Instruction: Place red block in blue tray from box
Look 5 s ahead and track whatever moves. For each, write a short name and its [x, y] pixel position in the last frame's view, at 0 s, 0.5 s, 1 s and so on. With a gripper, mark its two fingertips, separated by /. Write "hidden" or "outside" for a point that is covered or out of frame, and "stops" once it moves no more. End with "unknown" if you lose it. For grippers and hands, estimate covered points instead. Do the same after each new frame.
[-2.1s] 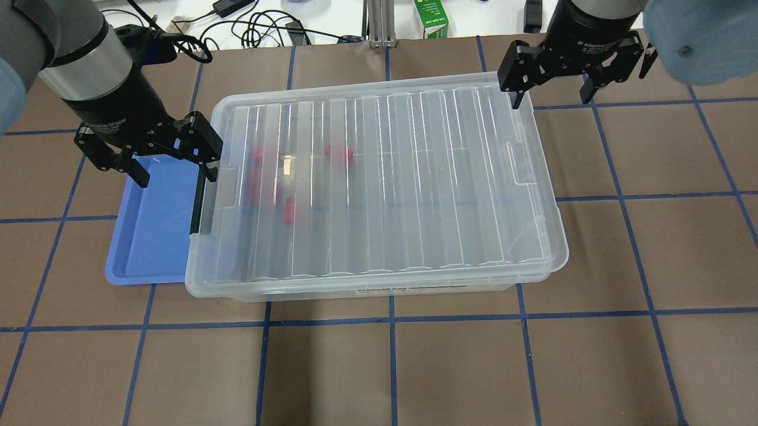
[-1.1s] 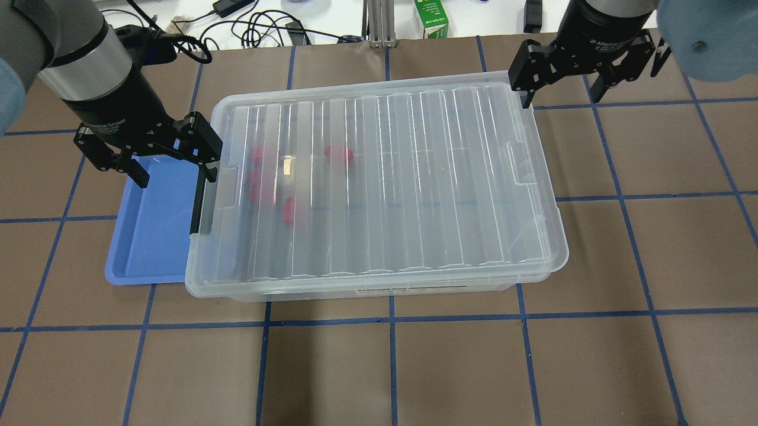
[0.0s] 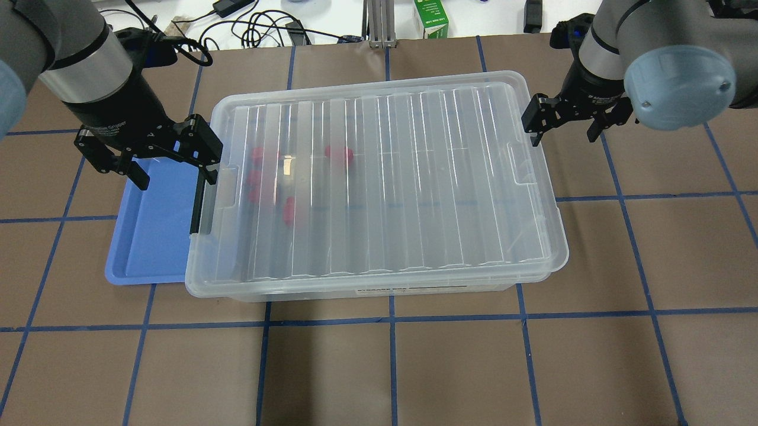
clear plastic lid: [373, 180] [373, 180] [375, 180] [398, 179] [421, 179] [441, 178] [460, 178] [477, 177] [502, 176] stops
robot's left gripper: [151, 185]/[213, 179] [151, 184]/[213, 179] [151, 185]/[213, 180] [152, 185]/[214, 179] [156, 183]/[217, 177] [156, 182]/[217, 176] [158, 181]/[219, 175] [161, 182]/[222, 176] [162, 181]/[222, 174] [175, 174]/[232, 167] [214, 186]/[255, 182]
robot's right gripper: [534, 143]/[586, 140] [529, 151]/[579, 147] [531, 146]/[581, 141] [559, 139]/[609, 135] [576, 141]/[625, 136] [595, 142]/[644, 136] [615, 143]/[664, 136] [641, 144]/[691, 138] [657, 144]/[708, 139] [663, 145]/[715, 140] [668, 139]/[720, 135]

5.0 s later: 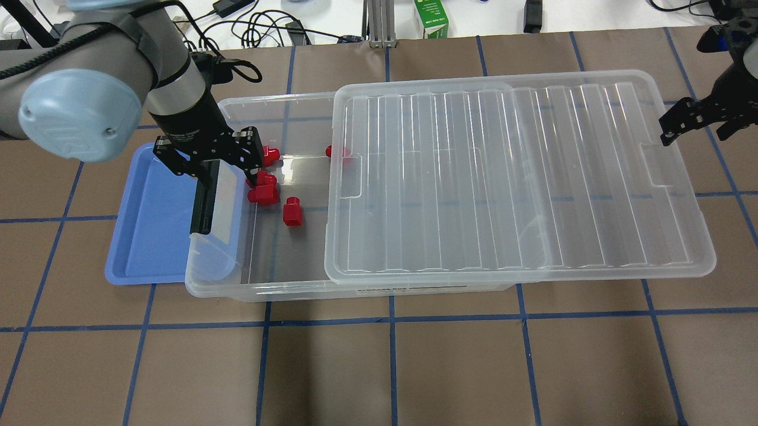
red block: [291, 212] [291, 212] [291, 212] [291, 212] [291, 212] [291, 212] [291, 212] [289, 207] [276, 189] [229, 139] [145, 143]
robot's left gripper: [212, 185]/[253, 181] [231, 196]/[269, 192] [249, 198]/[284, 194] [261, 201]/[294, 196] [271, 206]/[303, 202] [278, 210]/[309, 207] [280, 214]/[310, 211] [286, 211]/[301, 210] [270, 186]/[286, 184] [229, 142]/[248, 139] [137, 144]/[156, 142]
robot's right gripper: [667, 140]/[719, 136] [689, 126]/[749, 121] [689, 123]/outside [588, 89]/[656, 90] [517, 95]/[581, 96] stops

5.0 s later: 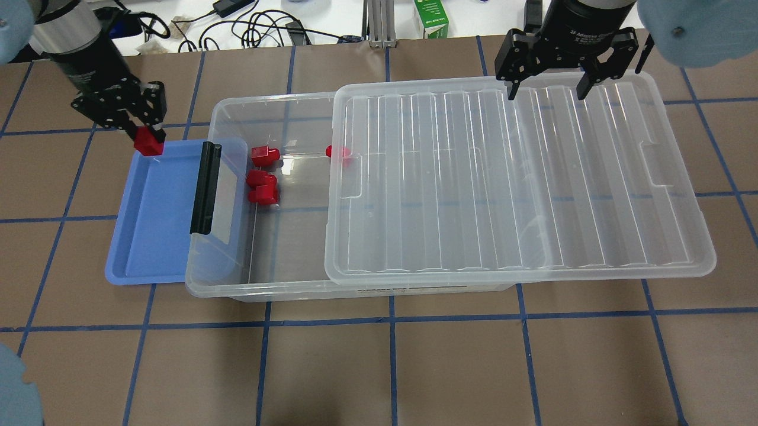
clear plastic lid: [508, 176] [508, 176] [508, 176] [508, 176] [508, 176] [508, 176] [508, 176] [508, 176] [508, 176] [493, 176] [460, 176]
red block: [147, 141] [120, 164] [140, 186] [153, 196] [162, 202] [171, 208] stops
robot's left gripper: [145, 142]/[163, 140] [113, 166]/[130, 165] [139, 187]/[154, 186] [157, 204]/[172, 203] [165, 207]/[179, 206] [167, 209]/[181, 208] [147, 198]/[184, 194] [110, 150]/[152, 147] [93, 101]/[142, 101] [103, 96]/[157, 95] [87, 96]/[145, 95]
robot's right gripper: [513, 94]/[577, 94] [513, 93]/[577, 93] [513, 92]/[577, 93] [514, 93]/[577, 94] [513, 93]/[576, 94] [518, 91]/[582, 91] [613, 85]/[676, 79] [717, 130]/outside [695, 162]/[746, 156] [675, 161]/[724, 157] [632, 155]/[680, 150]

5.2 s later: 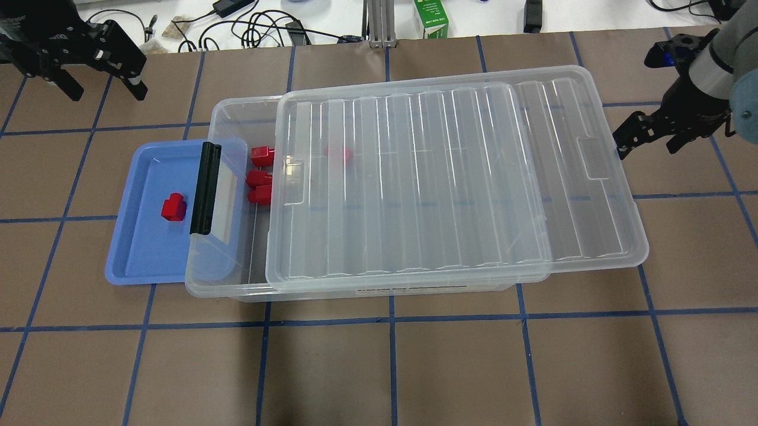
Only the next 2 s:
clear plastic lid: [444, 176] [389, 180] [380, 181] stops
robot's left gripper: [79, 99]/[139, 98] [82, 111]/[143, 108] [108, 124]/[169, 120] [164, 149]/[225, 146] [159, 164]/[222, 163]
robot's right gripper: [609, 153]/[657, 149] [566, 153]/[615, 149] [556, 151]/[604, 147] [571, 113]/[625, 107] [556, 96]/[622, 91]

